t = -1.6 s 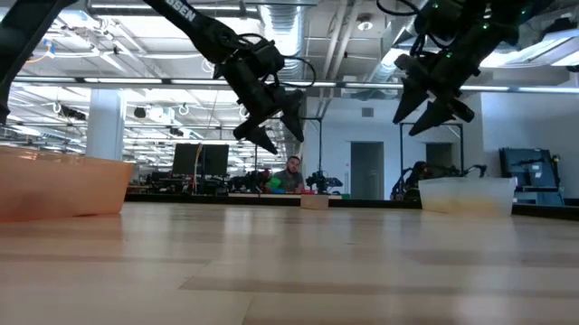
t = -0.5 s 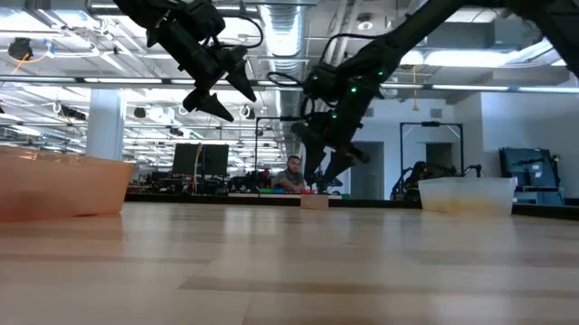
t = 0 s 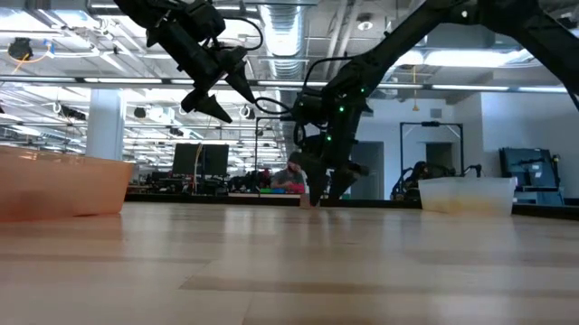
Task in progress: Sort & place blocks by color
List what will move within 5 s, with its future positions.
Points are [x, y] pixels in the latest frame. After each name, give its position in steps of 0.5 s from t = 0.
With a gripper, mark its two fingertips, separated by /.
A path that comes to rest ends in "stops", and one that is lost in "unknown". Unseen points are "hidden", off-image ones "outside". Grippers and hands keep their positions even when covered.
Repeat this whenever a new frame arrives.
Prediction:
wooden block: [310, 201] [310, 201] [310, 201] [308, 201] [308, 201] [308, 201] [308, 201] [308, 201] [307, 201] [306, 198] [310, 158]
robot's left gripper: [232, 122]/[253, 103] [231, 122]/[253, 104] [232, 122]/[253, 103] [230, 123]/[250, 106] [231, 134]/[253, 116] [274, 163]/[298, 156] [287, 192]/[313, 190] [287, 203]/[313, 201] [294, 203]/[309, 200] [300, 200]/[302, 200] [306, 165]/[307, 165]
robot's right gripper: [313, 203]/[330, 204] [305, 175]/[323, 179] [298, 194]/[318, 199] [293, 190]/[312, 196] [299, 167]/[314, 173] [376, 94]/[388, 100] [427, 97]/[440, 103] [426, 99]/[438, 106] [425, 97]/[436, 105] [421, 92]/[432, 100] [422, 88]/[431, 96]

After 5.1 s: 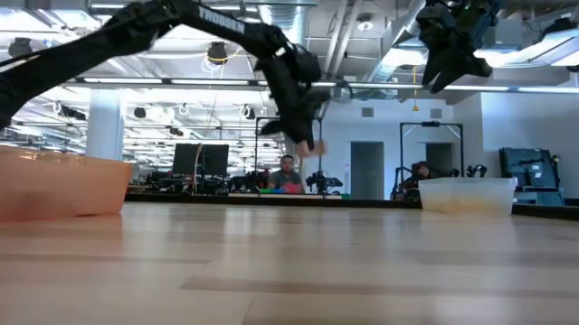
wooden block: [311, 148] [284, 78] [239, 29] [168, 55] [69, 118] hidden hidden hidden hidden hidden hidden
robot's left gripper: [307, 152]/[309, 151] [293, 78]/[294, 77] [237, 33]/[238, 32] [168, 59]/[169, 58] [65, 119]/[67, 119] [51, 138]/[60, 136] [77, 121]/[106, 111] [223, 56]/[234, 40] [250, 17]/[251, 17] [248, 6]/[248, 6] [222, 1]/[222, 1]
robot's right gripper: [423, 85]/[433, 93] [430, 72]/[439, 81] [429, 70]/[437, 80] [396, 60]/[402, 73] [386, 76]/[392, 88] [387, 73]/[392, 85] [388, 74]/[394, 86] [379, 71]/[385, 83] [355, 69]/[361, 82] [364, 8]/[365, 23] outside/[396, 11]

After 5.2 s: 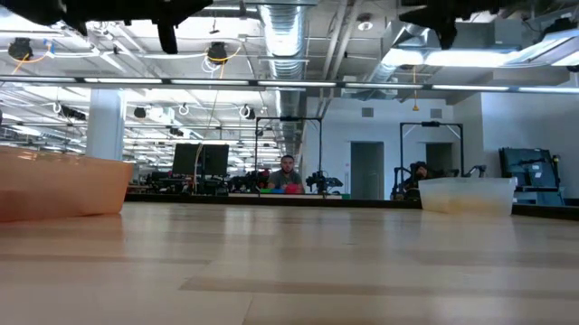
robot's left gripper: [215, 1]/[215, 1] [198, 4]/[198, 4] [196, 21]/[196, 21] [180, 25]/[180, 25] [179, 47]/[179, 47] [168, 56]/[168, 56] [161, 59]/[161, 59] [163, 62]/[163, 62] [164, 77]/[164, 77] [161, 102]/[161, 102] [161, 101]/[161, 101]
robot's right gripper: [401, 1]/[399, 17] [422, 8]/[419, 25] [435, 16]/[432, 33] [452, 25]/[448, 42] [453, 40]/[448, 57] [451, 57]/[449, 66] [448, 70]/[448, 71] [448, 73]/[448, 75] [450, 90]/[450, 91] [451, 102]/[451, 103] [442, 95]/[442, 95]

